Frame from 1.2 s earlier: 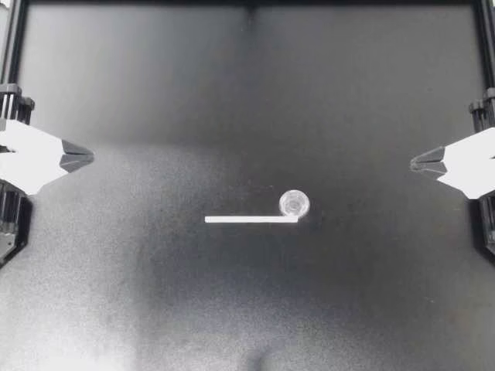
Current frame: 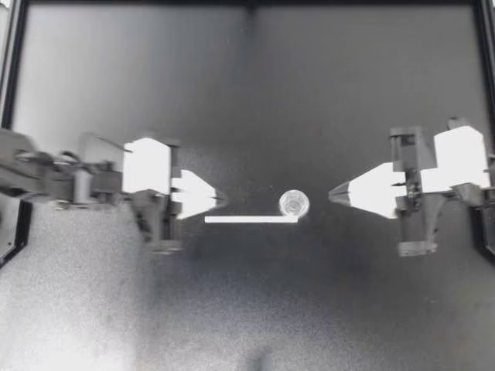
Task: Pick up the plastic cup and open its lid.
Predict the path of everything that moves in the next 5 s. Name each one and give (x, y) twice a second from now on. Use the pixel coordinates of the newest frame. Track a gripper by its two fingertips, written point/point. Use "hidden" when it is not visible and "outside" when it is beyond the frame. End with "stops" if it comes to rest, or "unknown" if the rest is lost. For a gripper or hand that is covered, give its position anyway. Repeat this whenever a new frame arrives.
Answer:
clear plastic cup with lid: (294, 204) (294, 204) (294, 204) (294, 204) (294, 206) (292, 206) (290, 205) (280, 205) (259, 182) (245, 172) (247, 172)
robot's left gripper: (216, 203)/(216, 203) (247, 191)/(247, 228) (265, 189)/(266, 225) (278, 191)/(279, 226) (283, 192)/(283, 227) (287, 194)/(288, 228) (287, 200)/(288, 222) (277, 202)/(277, 221) (250, 181)/(250, 203) (239, 174)/(237, 197) (242, 176)/(240, 198)
robot's right gripper: (335, 195)/(335, 195) (312, 202)/(312, 202) (301, 201)/(301, 201) (303, 202)/(303, 202) (309, 204)/(309, 204) (302, 205)/(302, 205) (302, 205)/(302, 205) (309, 184)/(309, 184) (326, 179)/(326, 166) (292, 191)/(294, 162) (274, 191)/(275, 166)

